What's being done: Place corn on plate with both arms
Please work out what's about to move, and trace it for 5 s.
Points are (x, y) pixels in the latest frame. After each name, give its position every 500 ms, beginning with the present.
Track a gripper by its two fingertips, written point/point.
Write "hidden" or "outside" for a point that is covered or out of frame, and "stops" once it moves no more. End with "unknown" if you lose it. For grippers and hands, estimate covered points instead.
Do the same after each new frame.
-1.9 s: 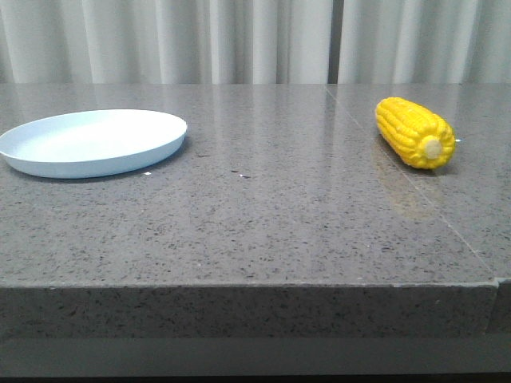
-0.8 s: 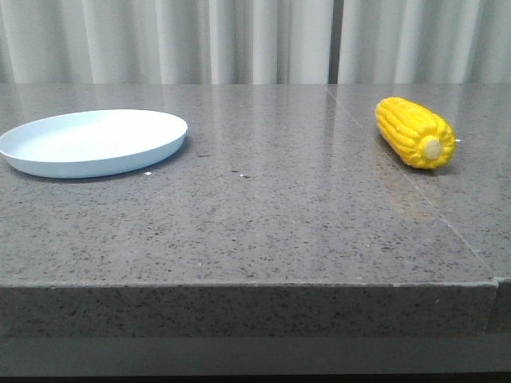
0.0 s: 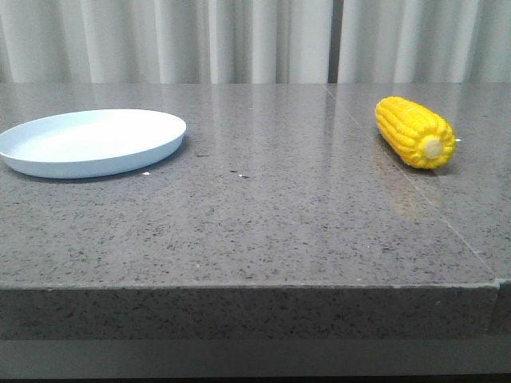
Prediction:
light blue plate: (93, 143) (93, 143) (93, 143) (93, 143) (93, 143) (93, 143) (94, 145) (96, 145) (128, 132) (176, 140) (224, 149)
left gripper: outside outside outside outside outside (0, 140)/(36, 140) (4, 144)/(28, 144) (10, 145)/(21, 144) (35, 101)/(52, 101) (53, 83)/(87, 83) (72, 66)/(122, 65)

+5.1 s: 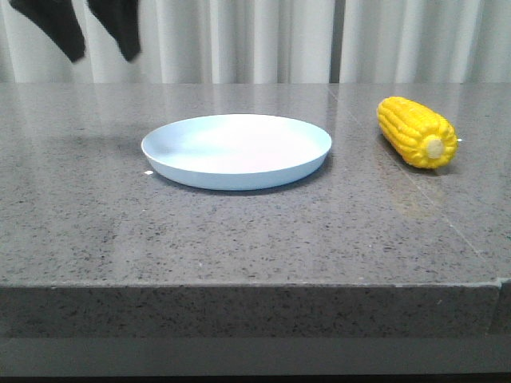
yellow corn cob: (415, 132) (415, 132) (415, 132) (415, 132) (415, 132) (415, 132) (412, 119) (406, 97) (401, 75) (267, 76) (259, 136)
right gripper: outside outside outside outside outside (417, 50)/(497, 69) (406, 56)/(480, 69) (389, 65)/(452, 68) (371, 75)/(424, 67) (238, 75)/(290, 69) (228, 128)/(284, 134)

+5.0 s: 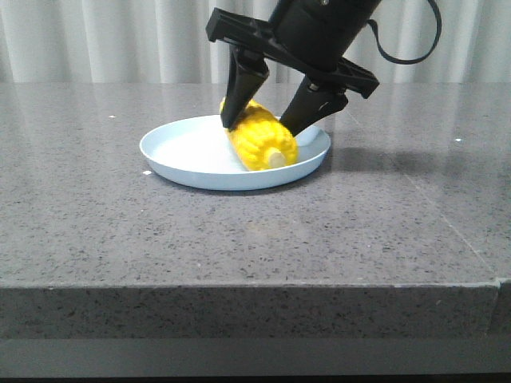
yellow corn cob: (259, 136) (252, 136) (244, 137) (237, 137) stops

